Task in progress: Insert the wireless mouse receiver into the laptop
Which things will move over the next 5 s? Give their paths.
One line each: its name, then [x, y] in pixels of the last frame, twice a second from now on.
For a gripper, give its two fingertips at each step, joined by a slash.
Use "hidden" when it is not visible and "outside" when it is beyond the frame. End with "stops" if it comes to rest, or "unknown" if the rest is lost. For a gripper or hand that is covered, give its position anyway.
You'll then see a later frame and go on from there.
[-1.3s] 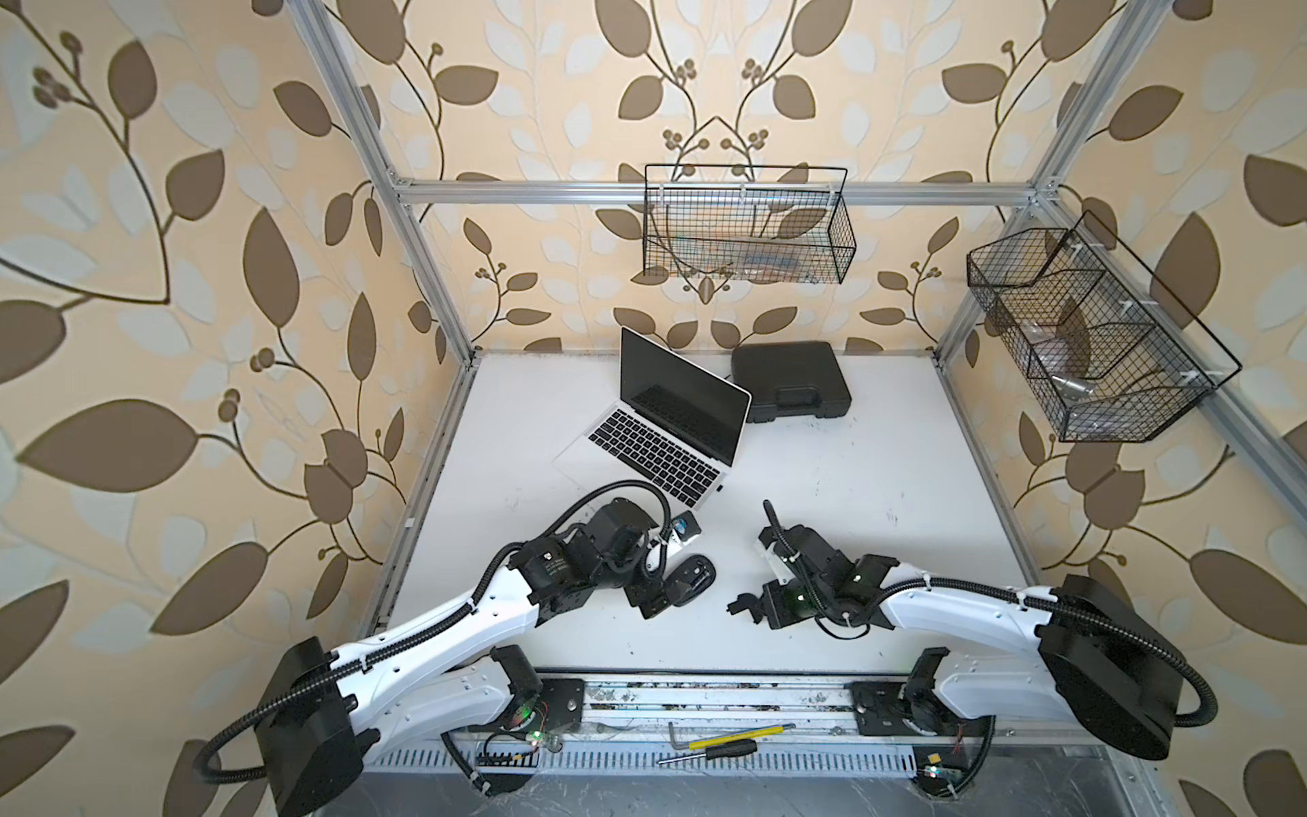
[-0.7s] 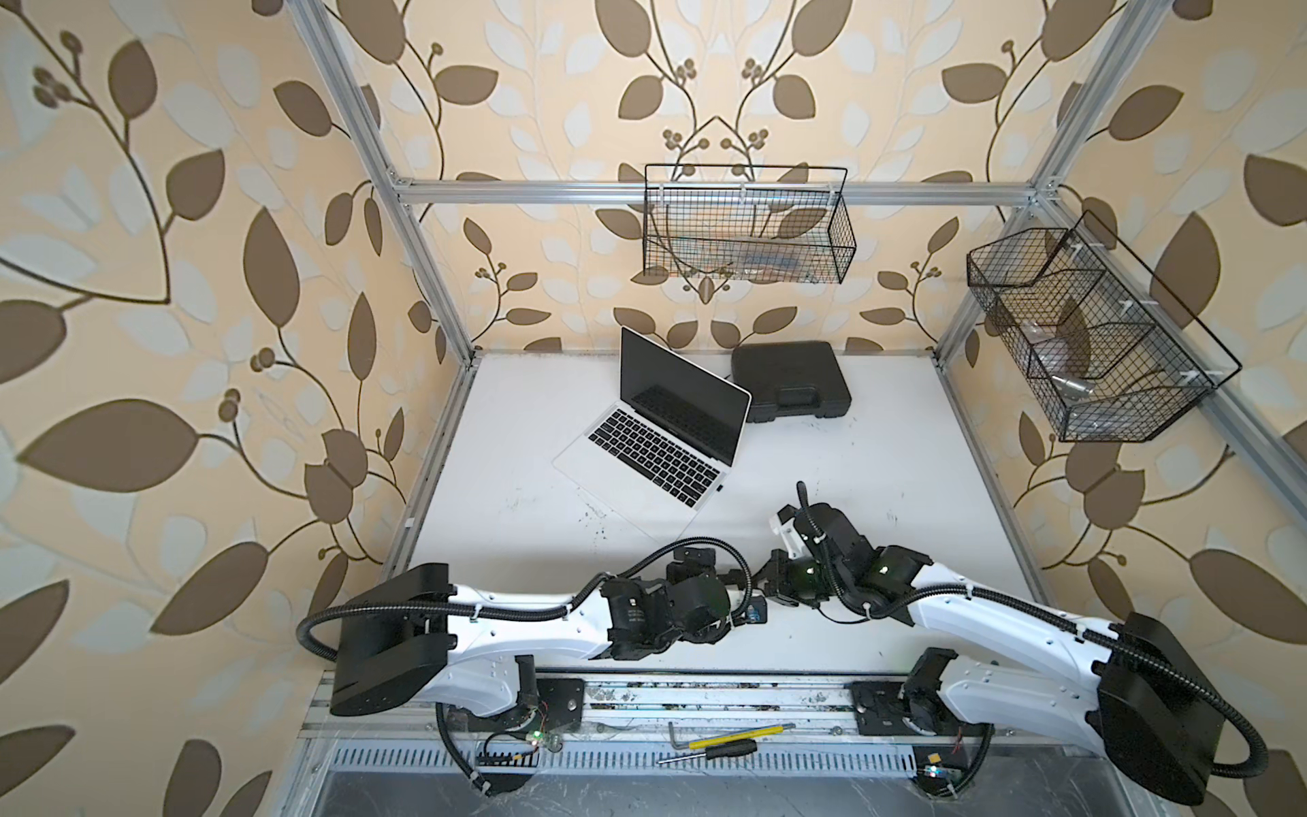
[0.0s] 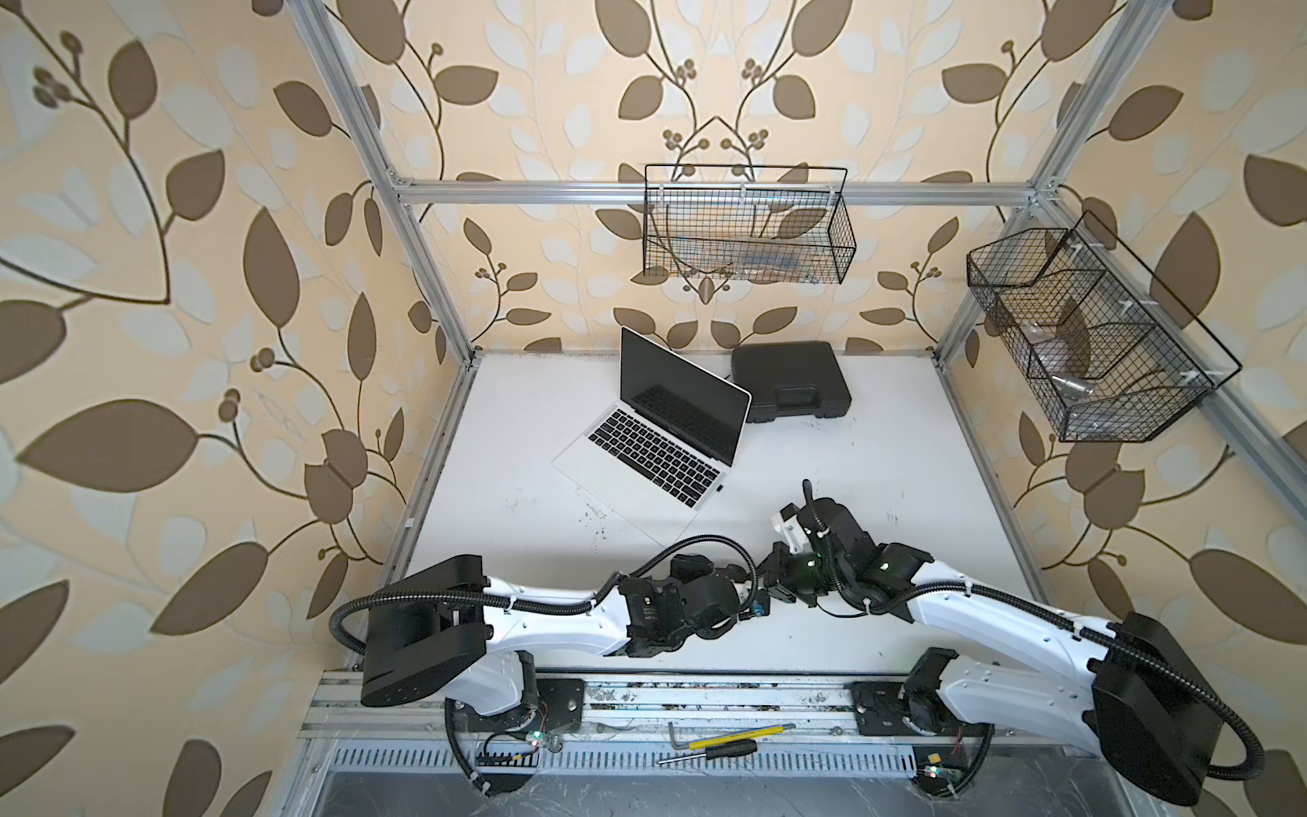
robot's left gripper: [709, 566]/[709, 568] [706, 568]/[706, 570] [707, 558]/[707, 559] [713, 582]/[713, 582] [666, 572]/[697, 605] [660, 559]/[695, 603] [669, 567]/[693, 598] stops
robot's right gripper: [743, 582]/[745, 583] [740, 570]/[758, 585] [734, 569]/[752, 562] [724, 552]/[727, 548] [727, 540]/[728, 540] [717, 549]/[718, 549] [709, 561]/[709, 561] [707, 561]/[708, 561] [706, 560]/[711, 563] stops

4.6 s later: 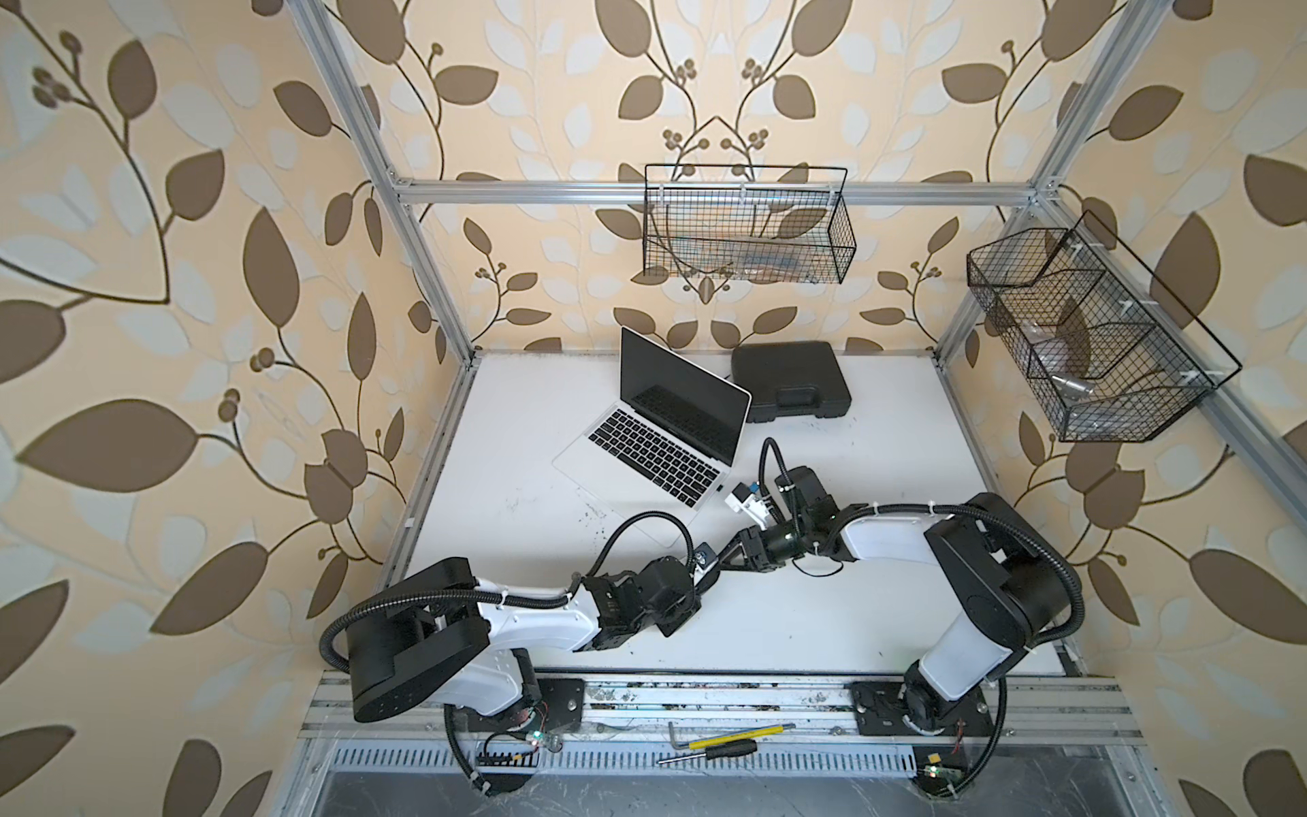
black wireless mouse: [692, 580] [692, 580] [694, 576] [718, 523] [747, 489] [752, 496] [730, 535] [727, 541] stops
robot's left gripper: [676, 573]/[695, 598] [676, 573]/[696, 598] [672, 565]/[693, 587] [723, 509]/[740, 518] [747, 500]/[755, 507] [623, 478]/[664, 485] [562, 497]/[614, 498] [512, 473]/[567, 463] [507, 496]/[558, 490] [532, 479]/[578, 476] [531, 473]/[578, 470]
robot's right gripper: [714, 564]/[724, 565] [711, 563]/[716, 562] [711, 561]/[720, 560] [729, 499]/[735, 491] [728, 484]/[729, 479] [721, 474]/[738, 456] [716, 553]/[722, 524] [729, 543]/[754, 499] [880, 503]/[934, 513] [842, 481]/[892, 479] [849, 472]/[901, 472]

